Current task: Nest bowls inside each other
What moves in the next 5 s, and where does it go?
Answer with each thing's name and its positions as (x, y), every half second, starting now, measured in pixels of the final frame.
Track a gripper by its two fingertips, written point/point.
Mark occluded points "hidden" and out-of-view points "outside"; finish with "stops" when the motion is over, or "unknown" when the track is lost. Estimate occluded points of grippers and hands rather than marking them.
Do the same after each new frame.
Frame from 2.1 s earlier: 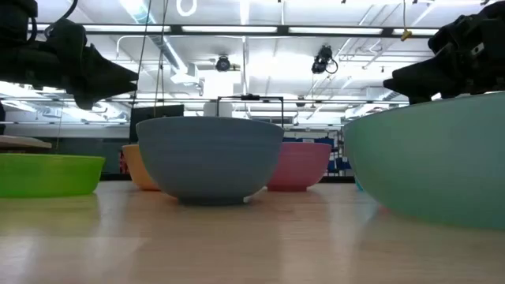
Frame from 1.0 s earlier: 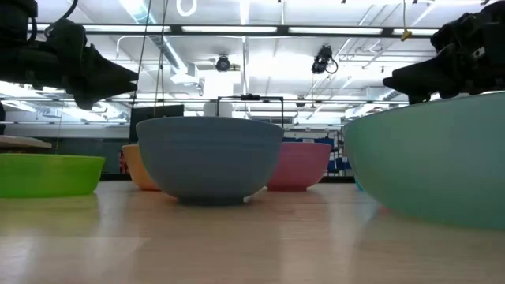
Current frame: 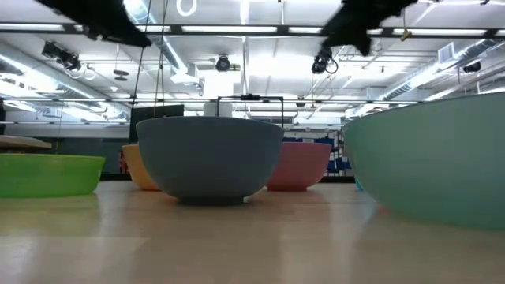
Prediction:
robot's left gripper: (149, 43)/(155, 41) (174, 15)/(183, 6) (177, 19)/(186, 10) (181, 25)/(189, 16) (182, 26)/(191, 16) (189, 16)/(195, 3) (177, 56)/(187, 50) (151, 79)/(161, 79) (152, 79)/(161, 79) (156, 76)/(165, 75) (159, 74)/(168, 73)
robot's right gripper: (315, 33)/(317, 42) (246, 30)/(249, 40) (219, 45)/(222, 56) (217, 44)/(221, 51) (219, 52)/(225, 56) (219, 52)/(225, 56) (228, 68)/(234, 70) (209, 96)/(220, 102) (204, 147)/(218, 152) (203, 150)/(214, 156) (205, 151)/(211, 155)

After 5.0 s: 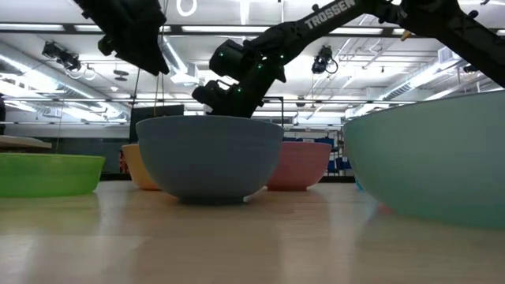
orange bowl: (169, 167) (178, 160) (189, 130) (230, 65) (282, 51) (341, 25) (420, 33) (471, 67) (482, 110) (480, 138) (480, 138)
blue-gray bowl: (210, 159) (210, 159) (210, 159) (210, 159) (205, 159) (196, 158) stops
robot's left gripper: (159, 74)/(168, 73) (159, 74)/(168, 73) (158, 75)/(167, 74) (159, 73)/(169, 72) (160, 73)/(169, 72) (160, 73)/(169, 72) (160, 73)/(170, 71) (172, 62)/(183, 58) (172, 62)/(183, 57) (175, 58)/(186, 54) (176, 58)/(186, 53)
robot's right gripper: (205, 151)/(211, 155) (205, 175)/(209, 177) (201, 127)/(201, 127) (227, 89)/(227, 89) (308, 100)/(308, 100) (329, 54)/(329, 54) (402, 80)/(402, 80) (466, 113)/(466, 114) (438, 94)/(432, 112) (327, 84)/(329, 93) (283, 117)/(284, 123)

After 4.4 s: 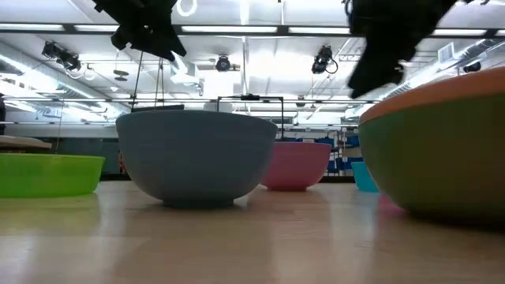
dusty pink bowl: (287, 166) (287, 166) (287, 166) (287, 164) (352, 79) (444, 57) (490, 132) stops
blue-gray bowl: (196, 158) (196, 158) (196, 158) (196, 158) (196, 158) (196, 158) (196, 158) (197, 158) (200, 157) (203, 155) (208, 154)
robot's left gripper: (175, 59)/(185, 55) (176, 58)/(186, 53) (175, 59)/(185, 54) (174, 60)/(185, 55) (174, 60)/(184, 56) (174, 61)/(184, 57) (172, 68)/(180, 63) (174, 97)/(185, 83) (185, 135)/(198, 123) (195, 150)/(212, 137) (211, 124)/(227, 105)
robot's right gripper: (348, 85)/(350, 95) (285, 110)/(287, 117) (284, 145)/(285, 150) (286, 167)/(286, 167) (353, 49)/(353, 50) outside outside outside outside outside outside

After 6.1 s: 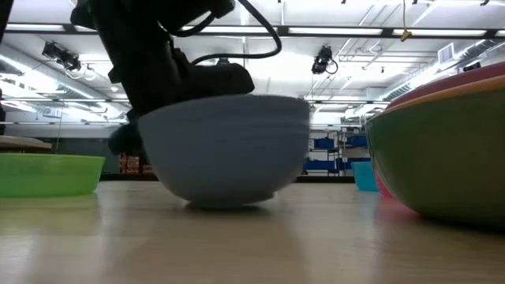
blue-gray bowl: (225, 150) (304, 6) hidden (420, 21) (446, 54) (450, 44) (466, 64) (491, 92) (491, 92) (491, 91) (494, 86)
robot's left gripper: (198, 196)/(209, 194) (298, 48)/(299, 46) (344, 16)/(346, 12) (397, 58)/(400, 55) (378, 98)/(384, 93) (397, 79)/(405, 72) (392, 86)/(418, 62) (403, 35)/outside outside outside outside
robot's right gripper: outside outside outside outside outside outside outside outside outside (422, 52)/(422, 65) (397, 24)/(398, 35)

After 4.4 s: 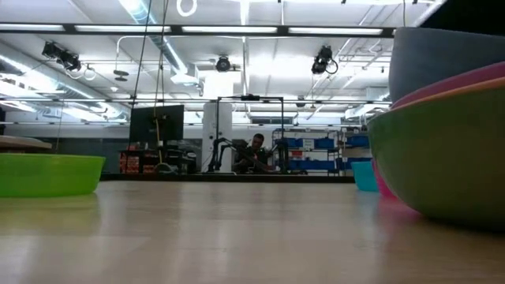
translucent magenta bowl: (417, 178) (417, 178) (417, 178) (417, 178) (417, 178) (399, 166) (421, 86) (469, 41) hidden hidden hidden
translucent turquoise bowl: (385, 177) (385, 177) (385, 177) (385, 177) (385, 177) (378, 176) (373, 176) stops
robot's left gripper: outside outside outside outside outside outside (131, 4)/outside (104, 15)/(113, 7) (94, 27)/(104, 21) (3, 104)/(24, 113) (39, 129)/(57, 138)
robot's right gripper: (420, 34)/(421, 47) (400, 17)/(400, 30) (433, 62)/(432, 70) (397, 93)/(402, 103) (375, 151)/(385, 154) (378, 179)/(381, 179) (374, 70)/(374, 71) outside outside outside/(455, 6) (431, 7)/(423, 23)

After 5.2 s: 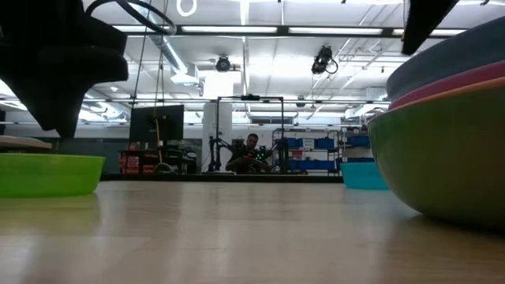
translucent turquoise bowl: (373, 176) (373, 176) (373, 166) (374, 156) (374, 146) (431, 83) (476, 33) hidden hidden hidden hidden
robot's left gripper: (49, 129)/(67, 137) (51, 112)/(68, 115) (74, 74)/(89, 68) (93, 71)/(108, 66) (97, 71)/(112, 65) (107, 70)/(123, 64) (108, 70)/(124, 64) (107, 70)/(124, 64) (56, 80)/(71, 83) (20, 136)/(39, 145) (33, 192)/(47, 200)
robot's right gripper: (407, 53)/(409, 52) (354, 117)/(359, 115) (351, 153)/(357, 152) (356, 178)/(361, 178) (362, 147)/(362, 147) outside outside outside outside outside outside

